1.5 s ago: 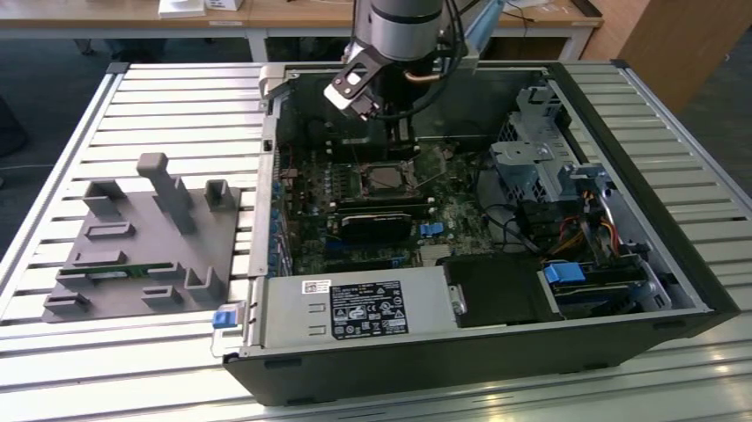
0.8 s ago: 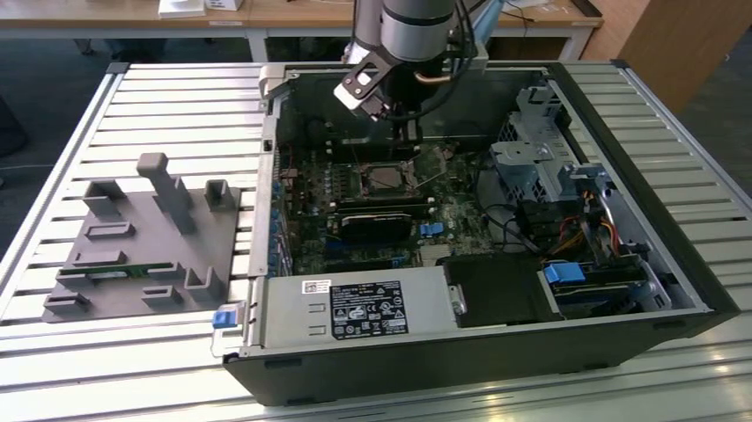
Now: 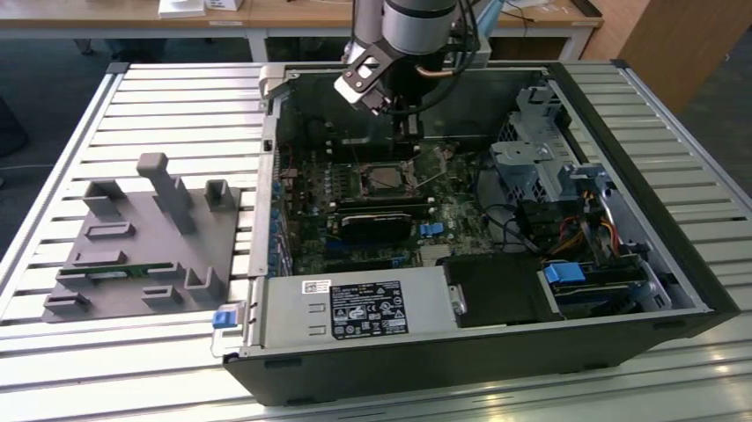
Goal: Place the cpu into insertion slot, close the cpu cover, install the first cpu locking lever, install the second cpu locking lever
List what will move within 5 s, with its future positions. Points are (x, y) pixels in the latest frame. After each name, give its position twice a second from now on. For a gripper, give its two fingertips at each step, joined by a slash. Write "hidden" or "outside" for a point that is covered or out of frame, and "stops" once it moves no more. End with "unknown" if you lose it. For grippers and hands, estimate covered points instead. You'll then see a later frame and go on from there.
gripper: (399, 156)/(399, 156) (399, 158)/(399, 158) (400, 159)/(400, 159) (406, 159)/(406, 159) (407, 157)/(407, 157) (415, 157)/(415, 157) (419, 157)/(419, 157) (420, 159)/(420, 159) (422, 161)/(422, 160) (426, 161)/(426, 160) (429, 160)/(429, 160)

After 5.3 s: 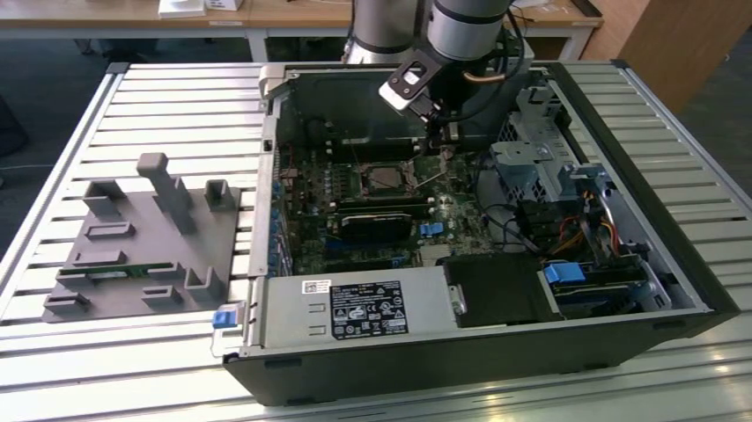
gripper: (429, 160)/(429, 160) (429, 160)/(429, 160) (433, 160)/(433, 160) (436, 160)/(436, 160) (436, 160)/(435, 159) (435, 160)/(435, 159) (437, 160)/(437, 159) (441, 159)/(441, 158) (444, 159)/(444, 159) stops

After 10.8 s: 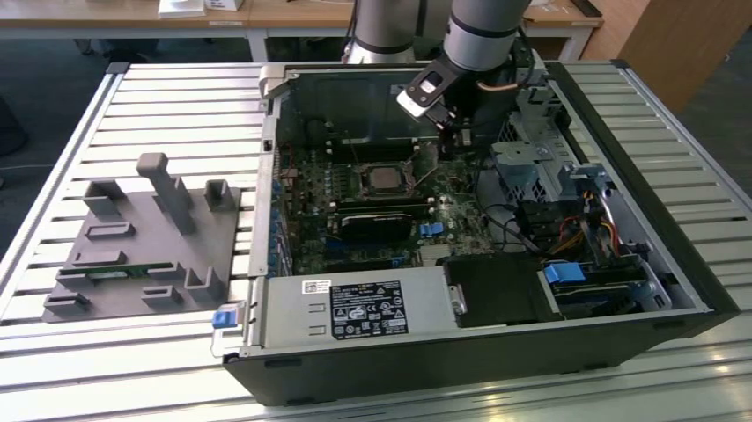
metal cpu cover: (423, 164) (421, 163) (419, 163) (416, 162) (414, 162) (412, 162) (406, 165) (398, 170) (390, 175) stops
gripper: (442, 164)/(442, 164) (438, 164)/(438, 164) (435, 164)/(434, 164) (431, 165)/(431, 164) (428, 165)/(428, 165) (425, 165)/(424, 165) (421, 165)/(421, 165) (418, 166)/(418, 165) (415, 166)/(415, 166) stops

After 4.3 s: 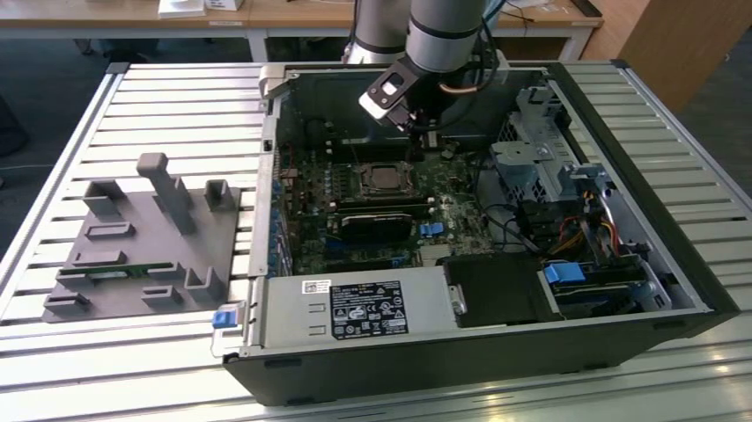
cpu locking lever: (404, 151) (402, 151) (400, 151) (398, 151) (396, 151) (394, 151) stops
gripper: (413, 166)/(413, 166) (411, 167)/(411, 166) (409, 167)/(409, 167) (404, 167)/(404, 167) (401, 168)/(401, 167) (400, 168)/(400, 167) (399, 168)/(399, 167) stops

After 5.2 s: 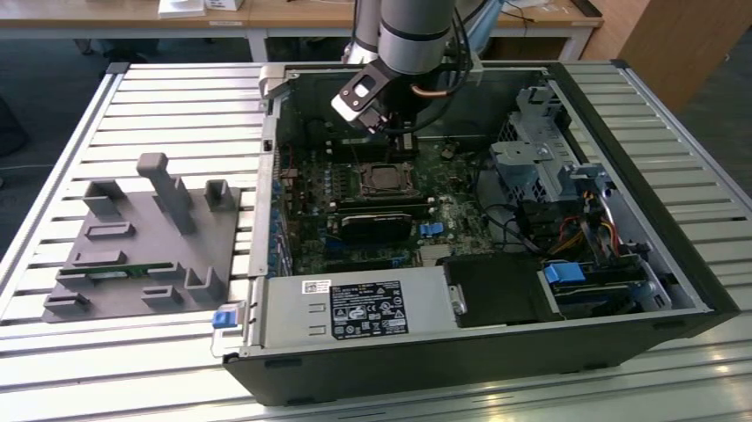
gripper: (394, 168)/(394, 168) (391, 168)/(391, 168) (389, 168)/(389, 168) (388, 168)/(388, 168) (387, 168)/(387, 168) (387, 168)/(387, 167) (387, 166)/(387, 166) (387, 165)/(387, 165) (388, 162)/(388, 162) (388, 156)/(388, 156) (389, 152)/(389, 151)

